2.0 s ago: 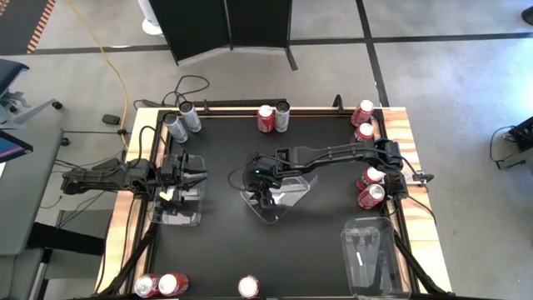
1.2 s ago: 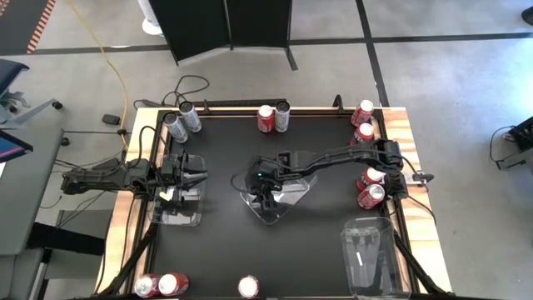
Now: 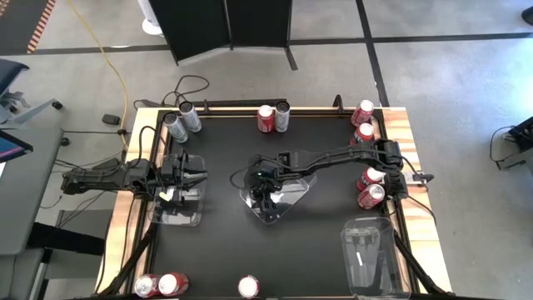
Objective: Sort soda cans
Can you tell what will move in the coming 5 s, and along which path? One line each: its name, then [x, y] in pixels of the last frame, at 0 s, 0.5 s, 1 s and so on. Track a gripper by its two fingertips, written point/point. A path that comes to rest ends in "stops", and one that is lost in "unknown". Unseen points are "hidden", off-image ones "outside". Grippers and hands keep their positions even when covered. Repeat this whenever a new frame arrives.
left gripper: [207, 177]/[207, 172] [207, 177]/[207, 172] [207, 177]/[207, 172] [207, 177]/[207, 172] [207, 177]/[207, 172] [207, 177]/[207, 171] [205, 175]/[205, 169] [197, 170]/[198, 162] [192, 166]/[192, 158] stops
right gripper: [266, 210]/[256, 187] [265, 210]/[255, 185] [263, 207]/[253, 183] [260, 203]/[252, 179] [267, 195]/[261, 172] [281, 179]/[277, 156] [293, 137]/[289, 116] [289, 117]/[285, 98] [296, 112]/[288, 93] [288, 112]/[285, 93] [284, 111]/[284, 92]

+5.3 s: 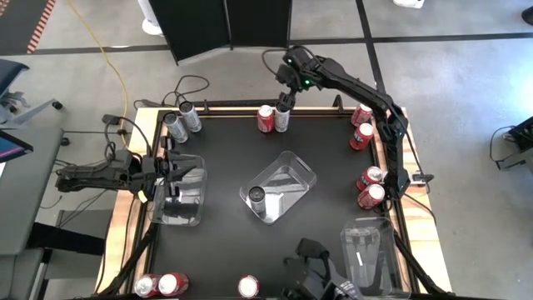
right gripper: [283, 110]/[285, 92] [282, 110]/[285, 92] [281, 111]/[285, 92] [284, 112]/[285, 93] [291, 111]/[282, 95] [291, 109]/[283, 92] [289, 115]/[282, 97] [287, 119]/[281, 100] [286, 120]/[280, 101] [284, 122]/[280, 102] [283, 124]/[280, 104]

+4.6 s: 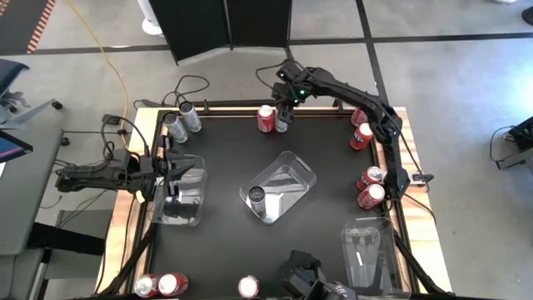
slim silver can: [282, 117] [282, 117] [281, 117] [281, 116] [281, 116] [282, 115] [284, 112] [286, 114] [286, 134] [283, 162] [279, 170]
right gripper: [284, 122]/[280, 103] [283, 124]/[280, 104] [281, 123]/[280, 106] [281, 122]/[280, 107] [281, 122]/[280, 107] [282, 121]/[280, 107] [284, 118]/[282, 104] [287, 120]/[284, 106] [289, 141]/[286, 126] [287, 169]/[282, 154] [281, 178]/[278, 163]

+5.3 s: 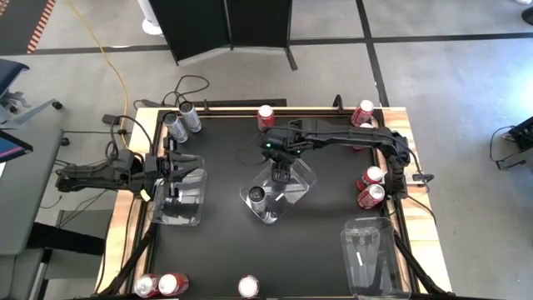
slim silver can: [277, 166] [274, 175] [271, 183] stops
right gripper: [279, 173]/[277, 158] [276, 183]/[273, 168] [272, 192]/[270, 177] [272, 193]/[270, 178] [272, 193]/[270, 178] [273, 196]/[269, 175] [273, 198]/[269, 173] [273, 195]/[269, 171] [272, 193]/[268, 168] [285, 177]/[282, 154] [295, 155]/[293, 133]

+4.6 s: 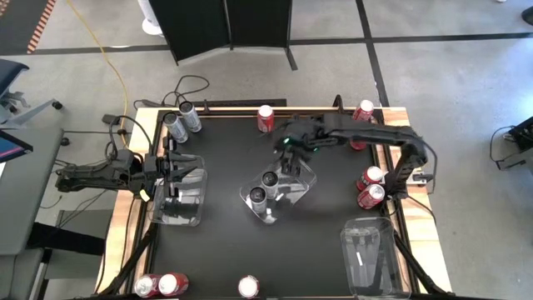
left gripper: [197, 167]/[197, 159] [197, 167]/[197, 159] [193, 151]/[189, 141] [197, 137]/[188, 125] [198, 122]/[187, 111] [198, 107]/[186, 97] [198, 105]/[184, 94] [198, 105]/[181, 95] [198, 106]/[178, 95] stops
right gripper: [287, 173]/[285, 151] [297, 150]/[296, 128] [297, 130]/[296, 111] [296, 122]/[295, 106] [294, 114]/[293, 96] [292, 107]/[292, 87] [293, 110]/[291, 90] [294, 116]/[289, 96] [296, 122]/[288, 102] [293, 125]/[288, 105] [291, 127]/[287, 107]

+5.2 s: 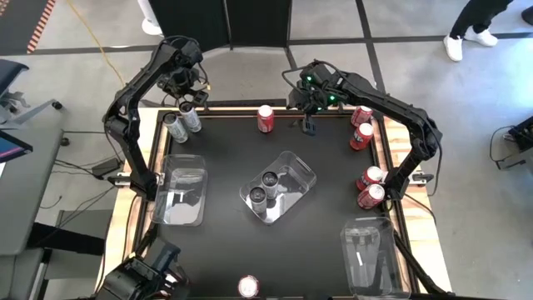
left gripper: [196, 107]/[176, 97] [196, 108]/[176, 98] [196, 108]/[176, 98] [194, 110]/[175, 100] [193, 114]/[174, 103] [195, 112]/[176, 103] [196, 112]/[177, 104] [196, 114]/[178, 106] [197, 117]/[179, 109] stops

